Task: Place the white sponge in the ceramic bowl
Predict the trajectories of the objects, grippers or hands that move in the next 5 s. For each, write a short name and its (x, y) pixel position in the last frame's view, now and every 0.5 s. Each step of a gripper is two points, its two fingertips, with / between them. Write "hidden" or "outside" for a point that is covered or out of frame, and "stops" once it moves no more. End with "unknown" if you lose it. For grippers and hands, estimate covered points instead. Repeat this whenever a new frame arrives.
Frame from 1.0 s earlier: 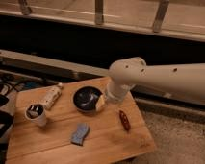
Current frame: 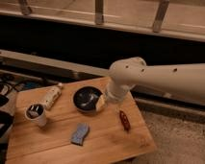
robot's right gripper: (97, 109)/(117, 106) (97, 109)/(117, 106) (97, 109)/(117, 106) (82, 115)/(112, 108) (79, 122)/(108, 114) (78, 127)/(107, 118) (76, 127)/(105, 118) (67, 123)/(94, 114) (65, 128)/(91, 118) (64, 133)/(90, 122) (65, 135)/(91, 124)

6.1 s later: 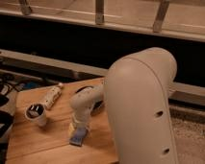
blue-gray sponge: (79, 136) (74, 137) (72, 138) stops
robot's right gripper: (70, 137)/(88, 130) (73, 136)/(84, 132) (77, 132)/(81, 131) (76, 131)/(81, 129) (74, 127)/(76, 126) (71, 127)/(77, 124) (66, 129)/(79, 122) (65, 130)/(78, 123) (65, 135)/(86, 125) (68, 139)/(88, 131) (69, 138)/(89, 131)

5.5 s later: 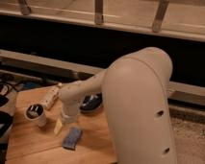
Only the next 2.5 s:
blue-gray sponge: (72, 138) (72, 138) (72, 138) (71, 139) (70, 141) (69, 142)
robot's right gripper: (58, 136)/(77, 127) (57, 134)/(73, 127) (54, 135)/(81, 123) (58, 135)/(85, 125) (58, 138)/(84, 128) (64, 139)/(80, 133)

